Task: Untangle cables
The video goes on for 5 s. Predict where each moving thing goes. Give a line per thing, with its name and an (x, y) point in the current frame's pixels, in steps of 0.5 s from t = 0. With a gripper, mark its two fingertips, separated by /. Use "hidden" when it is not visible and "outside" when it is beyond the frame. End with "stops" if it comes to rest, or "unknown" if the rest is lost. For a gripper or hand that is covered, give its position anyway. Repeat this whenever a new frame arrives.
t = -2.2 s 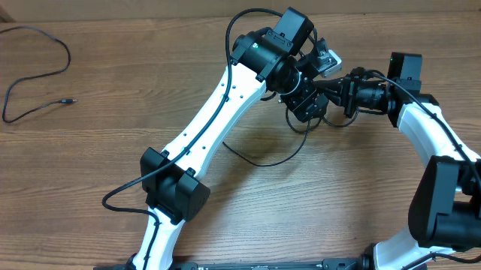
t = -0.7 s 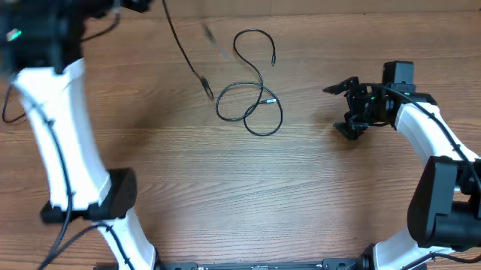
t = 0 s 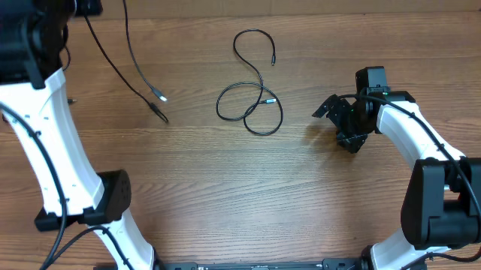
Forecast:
black cable with dark plugs: (124, 63) (104, 24) (119, 75) (110, 88) (103, 91) stops
robot's left gripper: outside outside (112, 39)/(112, 39) (85, 45)/(119, 32) outside (203, 22)/(235, 20) (248, 75)/(280, 69) (251, 90)/(283, 79) (246, 85)/(267, 76) (245, 84)/(263, 76) (242, 88)/(260, 79)

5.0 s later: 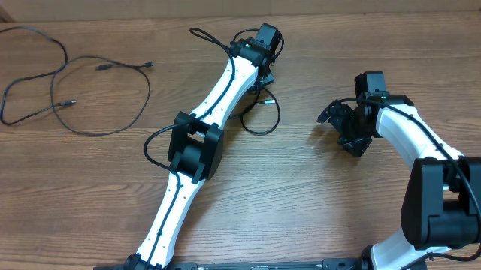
black cable with silver plugs: (251, 87) (244, 84) (234, 82) (221, 69) (208, 66) (166, 85) (55, 182) (57, 180) (62, 184) stops
robot's left gripper: (242, 88)/(260, 79) (258, 85)/(258, 85) (244, 86)/(244, 86) (225, 49)/(225, 49) (221, 37)/(221, 37) (129, 27)/(130, 27) outside (21, 175)/(22, 173) (68, 179)/(80, 145) (73, 120)/(92, 87) (63, 116)/(83, 82)

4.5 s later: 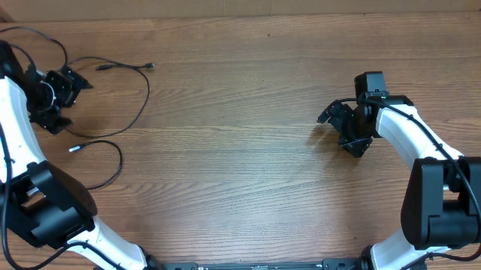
robot's left gripper: (73, 120)/(92, 87) (63, 116)/(83, 82) (78, 83)/(104, 52) (143, 67)/(178, 49) (203, 78)/(245, 75) (225, 100)/(263, 99) (210, 103)/(248, 103) (180, 86)/(224, 83) (120, 144)/(164, 131) (112, 162)/(156, 148) (113, 164)/(156, 149)

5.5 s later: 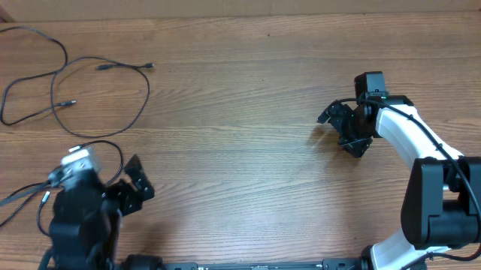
robot's left gripper: (90, 177)/(135, 158) (62, 211)/(106, 187) (75, 235)/(119, 210) stops
robot's right gripper: (320, 123)/(344, 146) (320, 123)/(344, 146) (324, 113)/(348, 138) (338, 92)/(362, 118) (353, 88)/(377, 113) (369, 96)/(392, 117) (381, 119)/(404, 136) (396, 157)/(421, 174) (398, 163)/(423, 180) (397, 165)/(422, 183) (402, 182)/(427, 198)

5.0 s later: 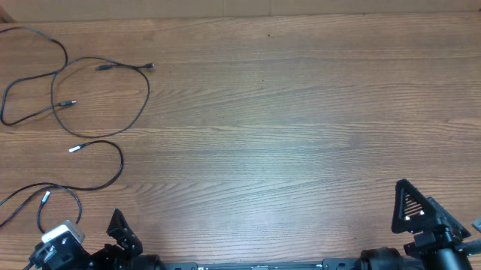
robot's right gripper: (402, 182)/(427, 198) (422, 199)/(448, 211) (393, 166)/(421, 174) (380, 162)/(406, 168) (374, 160)/(400, 167) (372, 160)/(399, 167) (373, 157)/(401, 163) (364, 148)/(392, 152) (365, 145)/(395, 145) (362, 144)/(393, 143) (363, 143)/(394, 141)

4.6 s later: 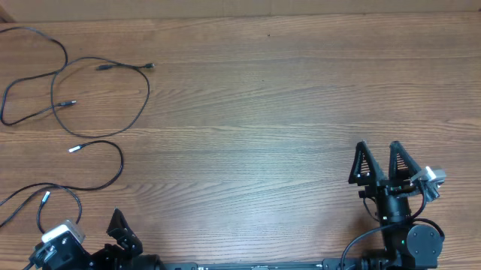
robot's right gripper: (362, 144)/(393, 143) (362, 143)/(393, 141) (354, 146)/(387, 142) (343, 152)/(379, 149) stops

